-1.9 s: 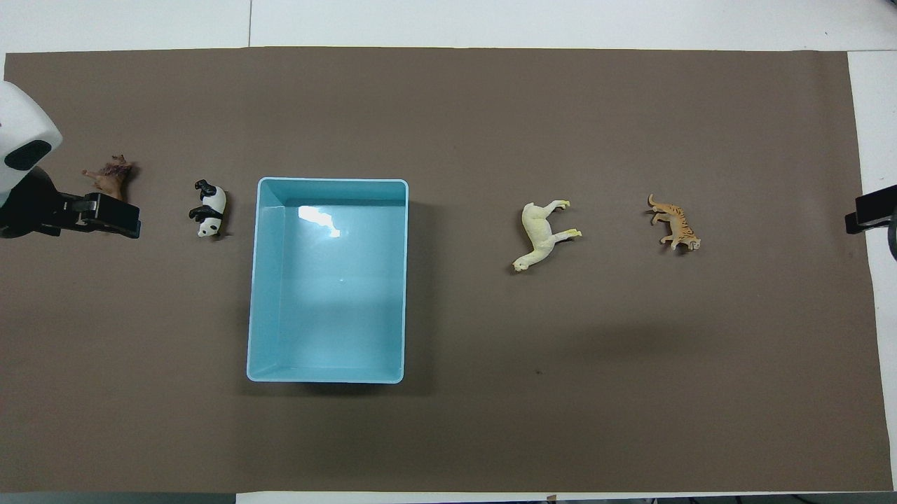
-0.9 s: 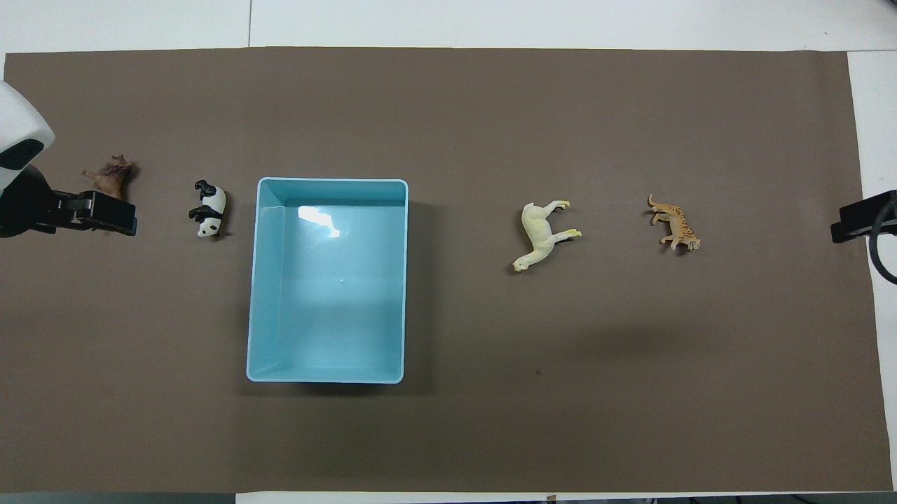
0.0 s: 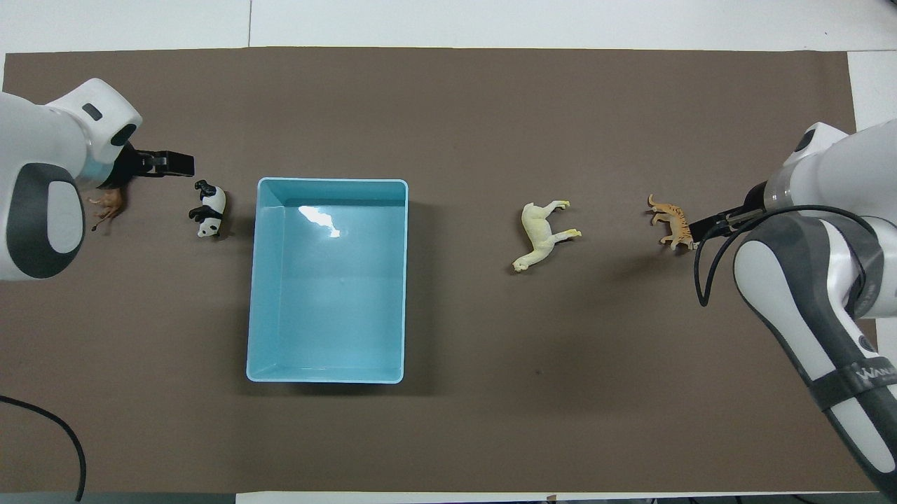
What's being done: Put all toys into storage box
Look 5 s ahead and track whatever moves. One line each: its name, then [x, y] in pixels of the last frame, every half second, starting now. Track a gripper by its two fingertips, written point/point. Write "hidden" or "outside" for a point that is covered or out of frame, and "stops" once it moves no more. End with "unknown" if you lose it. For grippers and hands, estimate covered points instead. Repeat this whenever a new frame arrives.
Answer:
panda toy: [209, 209] [209, 209] [206, 203] [196, 181] [254, 207] [333, 260] [336, 267] [336, 267] hidden hidden [336, 267]
brown lion toy: [111, 190] [111, 190] [111, 190] [111, 190] [111, 190] [111, 190] [111, 190] [111, 190] [111, 190] [112, 188] [113, 165]
orange tiger toy: [674, 225] [674, 225] [674, 225] [674, 225] [674, 225] [672, 224] [656, 204] [518, 195] [348, 234] [353, 309] [357, 321]
robot's left gripper: [187, 168]/[130, 169] [215, 206]/[167, 208] [229, 219]/[185, 222] [210, 202]/[181, 204] [277, 211]/[245, 217] [274, 216]/[218, 221] [103, 176]/[44, 171] [103, 196]/[50, 187] [127, 203]/[76, 193] [131, 205]/[96, 199] [126, 188]/[110, 187]
robot's right gripper: [750, 218]/[696, 233] [722, 206]/[680, 233] [700, 207]/[661, 233] [693, 207]/[654, 233] [690, 211]/[653, 236] [680, 221]/[658, 236] [674, 210]/[650, 223] [530, 191]/[495, 199] [356, 255]/[319, 260] [366, 272]/[305, 275] [490, 201]/[431, 199]

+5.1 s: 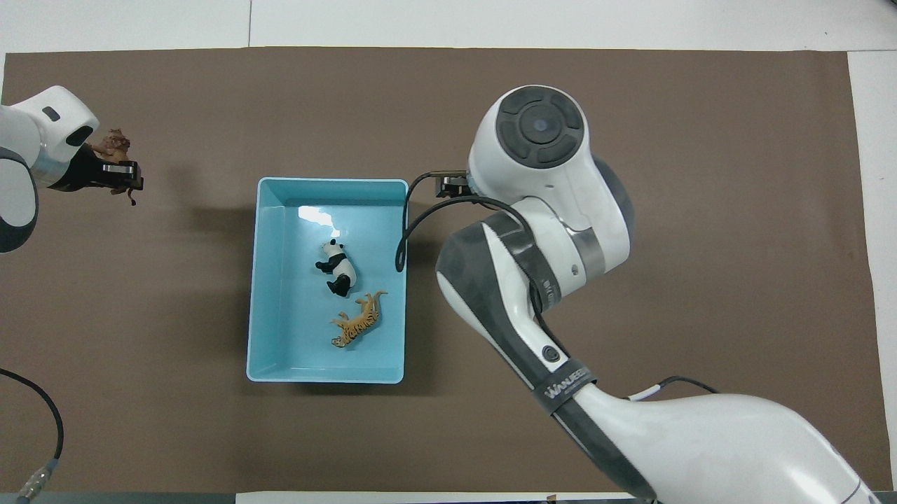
brown lion toy: [114, 160] [268, 235] [307, 284] stops
cream llama toy: hidden [542, 234] [542, 234] [546, 232] [541, 220] [442, 202] [317, 254] [302, 244] [310, 235] stops
robot's left gripper: [138, 183]/[122, 183] [296, 245]/[277, 249] [321, 266]/[282, 274] [269, 222]/[203, 241] [150, 195]/[73, 215] [138, 203]/[59, 218] [126, 222]/[45, 235] [131, 227]/[50, 239] stops
robot's right gripper: [516, 196]/[459, 194] [568, 213]/[518, 215] [573, 221]/[525, 224] [559, 222]/[532, 223] [548, 212]/[527, 212] [445, 190]/[418, 187] [337, 247]/[311, 246] [347, 255]/[291, 244] [461, 191]/[401, 169] [679, 140]/[613, 136] [853, 153]/[782, 152]

